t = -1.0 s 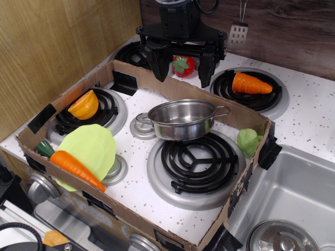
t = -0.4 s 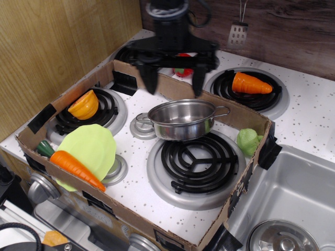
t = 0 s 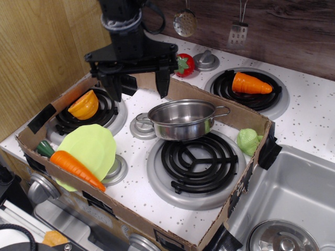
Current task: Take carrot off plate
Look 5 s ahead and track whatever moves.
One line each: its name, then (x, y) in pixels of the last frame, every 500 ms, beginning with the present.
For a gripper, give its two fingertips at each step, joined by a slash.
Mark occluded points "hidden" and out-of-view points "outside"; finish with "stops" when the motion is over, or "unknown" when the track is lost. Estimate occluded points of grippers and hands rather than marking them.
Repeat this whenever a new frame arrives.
orange toy carrot with green stem: (71, 166) (71, 166) (71, 166) (71, 166) (71, 166) (71, 165) (69, 164) (70, 161) (72, 147) (112, 125) (158, 163)
black robot gripper: (117, 101)/(163, 97) (81, 126)/(123, 112) (52, 145)/(91, 124) (38, 151)/(74, 127) (31, 138)/(67, 115) (34, 148)/(67, 126) (42, 155)/(70, 136) (46, 156)/(61, 145) (47, 144)/(59, 134) (83, 122)/(95, 114) (124, 153)/(137, 144)

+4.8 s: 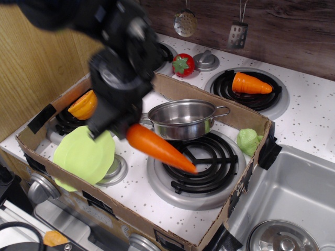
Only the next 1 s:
orange toy carrot with green stem: (154, 146) (163, 188) (161, 203)
black robot gripper: (121, 138)/(133, 129) (129, 175)/(142, 166) (124, 187)/(148, 169)

